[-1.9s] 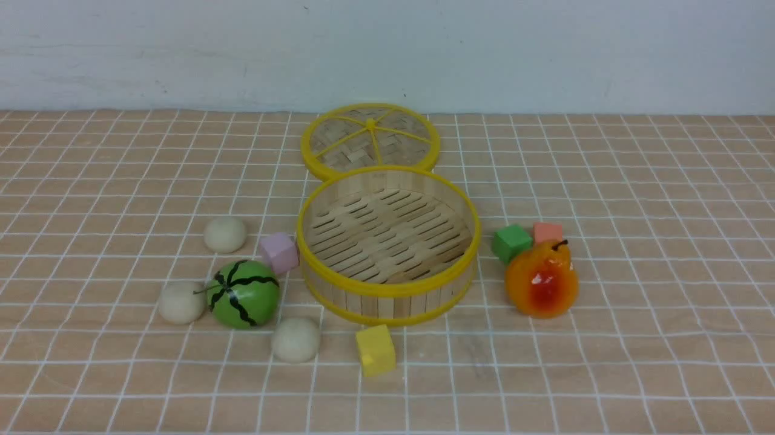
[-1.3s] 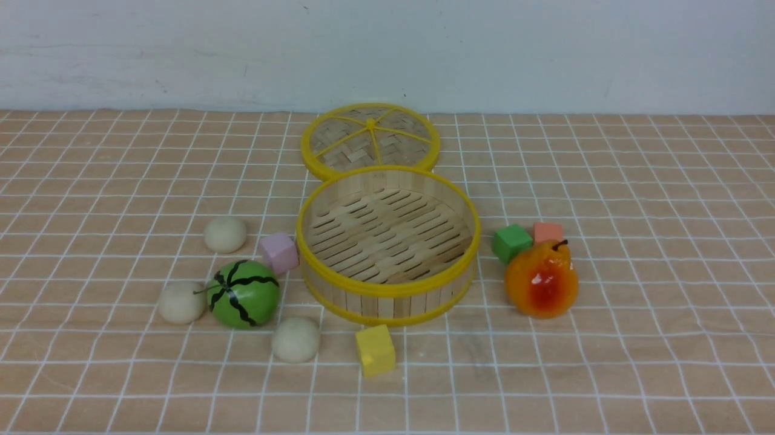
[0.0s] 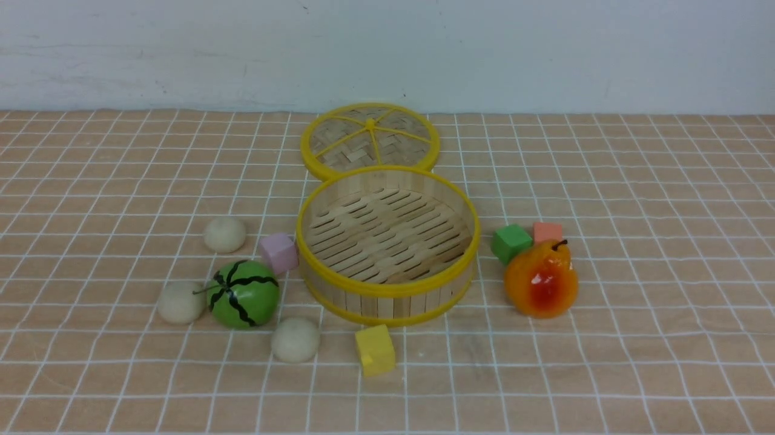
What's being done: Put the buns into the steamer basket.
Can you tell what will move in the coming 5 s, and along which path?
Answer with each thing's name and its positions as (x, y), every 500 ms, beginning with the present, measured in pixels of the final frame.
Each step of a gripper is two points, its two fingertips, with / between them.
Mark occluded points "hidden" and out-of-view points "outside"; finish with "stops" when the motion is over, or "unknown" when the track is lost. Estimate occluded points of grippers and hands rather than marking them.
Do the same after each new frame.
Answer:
white bun: (180, 302) (180, 302) (180, 302) (175, 273) (240, 215) (362, 197) (355, 226) stops
white bun: (295, 340) (295, 340) (295, 340) (295, 340) (295, 340) (295, 340) (295, 340) (295, 340) (295, 340) (298, 315) (315, 294)
robot's left gripper: outside (84, 240)/(95, 235) (151, 251)/(178, 243) (179, 272)/(192, 269) (217, 122)/(217, 122) (359, 159)/(360, 159) (344, 192)/(368, 182) (287, 166)/(336, 162) (291, 291)/(332, 298) (309, 314)/(327, 317) (368, 200)/(368, 200)

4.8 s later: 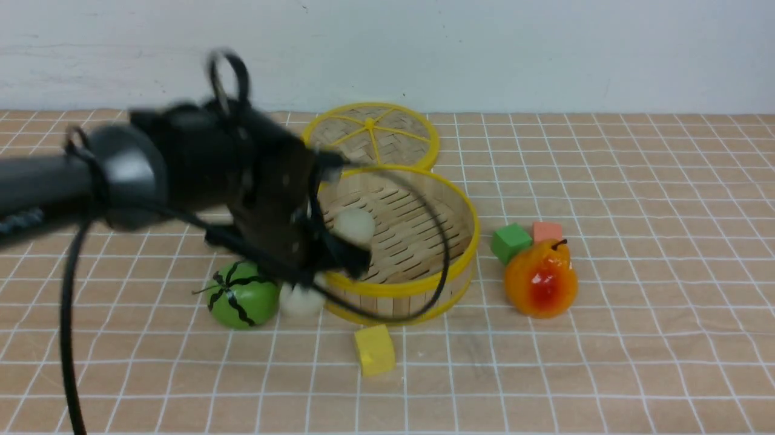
white bun: (300, 300) (337, 287) (374, 274) (396, 266) stops
white bun: hidden hidden hidden (224, 234) (222, 233) (220, 231) (303, 217) (411, 201) (400, 209) stops
robot's left gripper: (323, 268)/(323, 268) (401, 221)/(405, 221) (395, 242)/(422, 243) (343, 146)/(376, 154) (188, 157)/(220, 155) (225, 206)/(241, 204) (296, 97)/(296, 97) (416, 177)/(422, 177) (365, 110)/(415, 109) outside (52, 329)/(52, 329)

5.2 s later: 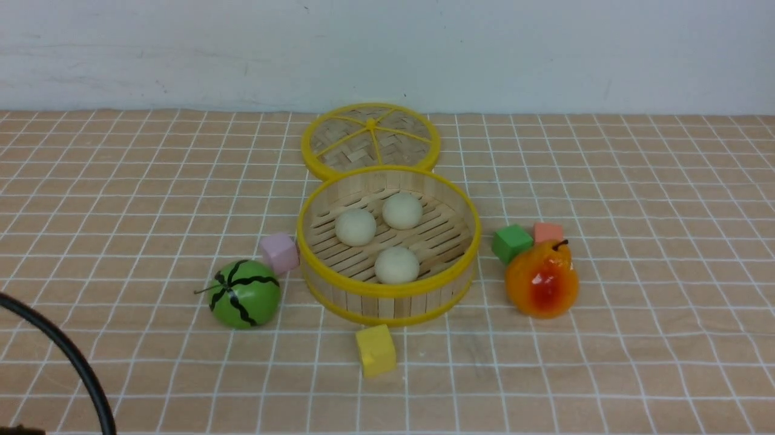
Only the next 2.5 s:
robot's left gripper: (55, 406)/(55, 406) (58, 350)/(58, 350) (1, 376)/(1, 376) outside stops

